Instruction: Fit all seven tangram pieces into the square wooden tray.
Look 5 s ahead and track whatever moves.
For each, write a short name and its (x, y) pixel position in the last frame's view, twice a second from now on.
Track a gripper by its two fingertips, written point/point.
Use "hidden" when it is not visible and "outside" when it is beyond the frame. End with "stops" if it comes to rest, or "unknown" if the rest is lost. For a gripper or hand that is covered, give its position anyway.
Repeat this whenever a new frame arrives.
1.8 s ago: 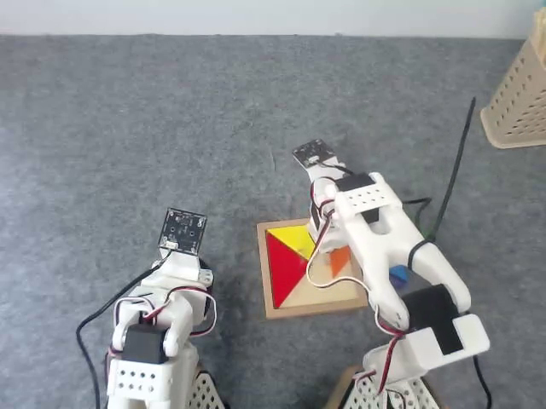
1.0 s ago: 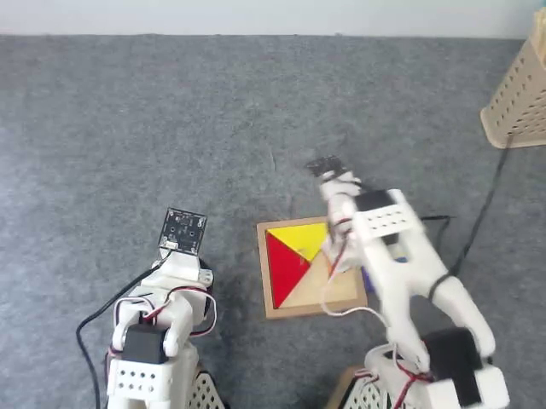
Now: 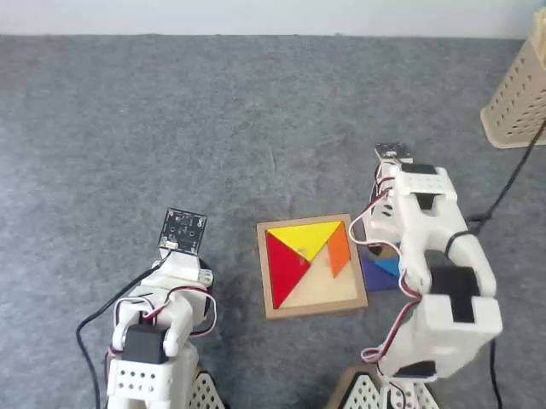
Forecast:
small brown triangle: (386, 251) (386, 251) (385, 252) (381, 256) (381, 256) hidden hidden (321, 262) (321, 264) hidden hidden
right gripper: (375, 252)/(401, 250) (381, 238)/(405, 234) (383, 232)/(406, 229) (371, 259)/(394, 254) (365, 255)/(386, 251) (337, 248)/(356, 241) (314, 244)/(332, 236) (311, 256)/(328, 248) (309, 258)/(327, 250) (309, 264)/(326, 255) (308, 270)/(326, 260)

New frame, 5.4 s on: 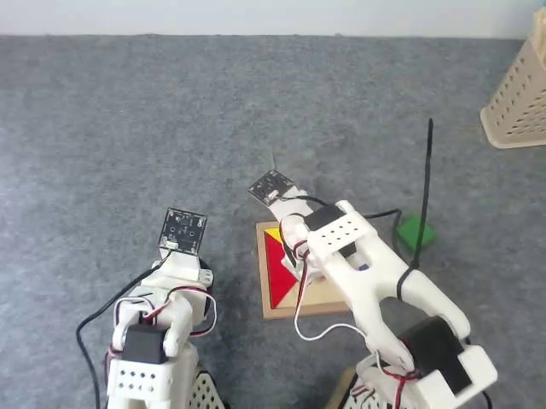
small brown triangle: hidden (317, 269) hidden hidden hidden hidden (317, 289) hidden hidden hidden hidden
right gripper: (308, 275)/(325, 264) (312, 270)/(329, 260) (318, 267)/(335, 257) (304, 274)/(322, 263) (308, 269)/(325, 258) (309, 272)/(326, 261) (310, 280)/(327, 269) (311, 298)/(326, 285) (316, 309)/(329, 294) (323, 297)/(338, 284) (324, 287)/(340, 275)

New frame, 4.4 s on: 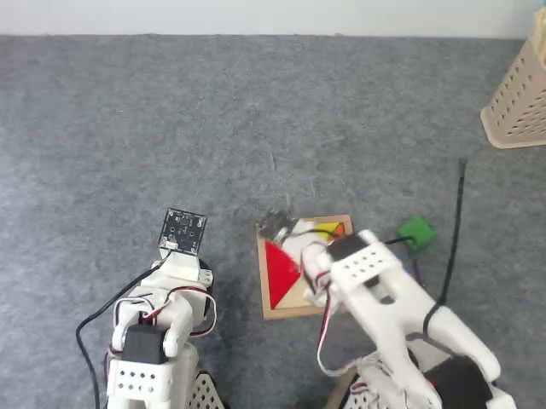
right gripper: (322, 299)/(337, 285) (324, 289)/(340, 277) (326, 280)/(342, 268) (330, 269)/(347, 259) (348, 259)/(367, 251) (393, 237)/(417, 236) (402, 221)/(434, 224) (407, 228)/(439, 232) (404, 226)/(438, 231) (398, 223)/(432, 227) (358, 249)/(387, 242)

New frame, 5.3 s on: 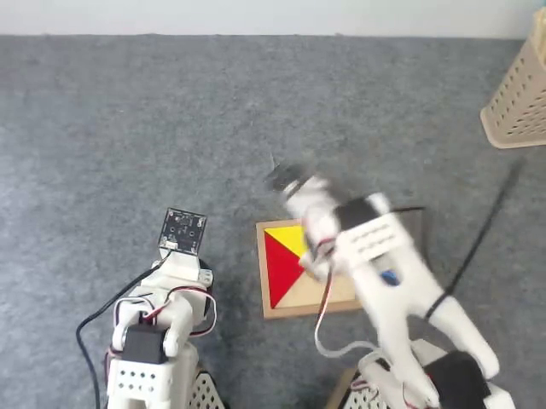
right gripper: (320, 276)/(346, 259) (310, 287)/(333, 266) (303, 293)/(324, 270) (303, 294)/(323, 270) (303, 295)/(323, 270) (304, 296)/(323, 270) (305, 295)/(326, 269) (311, 299)/(332, 275) (310, 295)/(332, 273) (340, 288)/(362, 270) (379, 284)/(402, 267)

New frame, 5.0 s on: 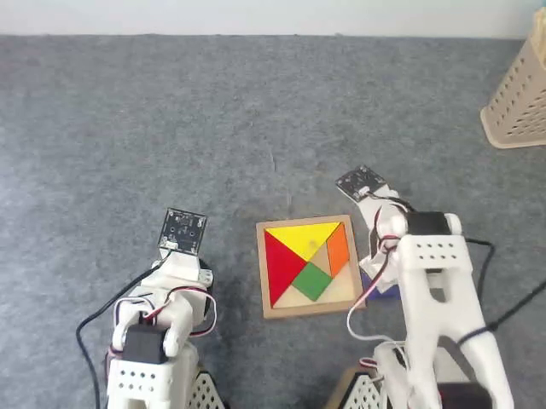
small blue triangle: hidden hidden hidden (398, 273) hidden hidden hidden hidden hidden hidden (293, 298)
right gripper: (379, 284)/(402, 267) (386, 284)/(407, 266) (392, 283)/(410, 265) (381, 277)/(396, 263) (329, 275)/(343, 260) (298, 293)/(305, 274) (291, 304)/(297, 285) (289, 307)/(295, 288) (289, 308)/(294, 288) (293, 304)/(299, 282) (311, 278)/(321, 259)

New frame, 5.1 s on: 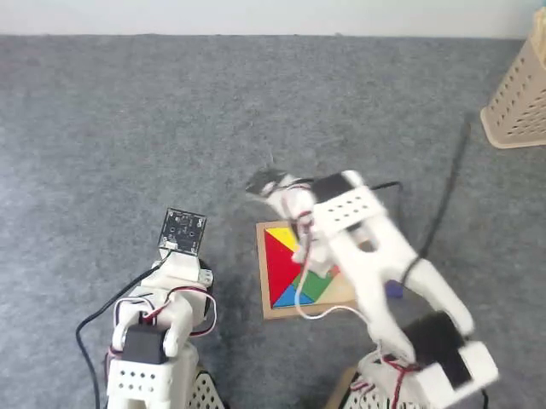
purple triangle: (376, 286) hidden hidden hidden (420, 268) hidden (413, 268) (418, 269) hidden hidden hidden
right gripper: (315, 272)/(327, 253) (345, 289)/(360, 272) (371, 302)/(388, 286) (377, 292)/(395, 278) (401, 272)/(423, 262) (399, 268)/(424, 257) (392, 268)/(421, 256) (402, 261)/(431, 252) (409, 286)/(430, 265) (397, 276)/(418, 256) (384, 265)/(406, 248)

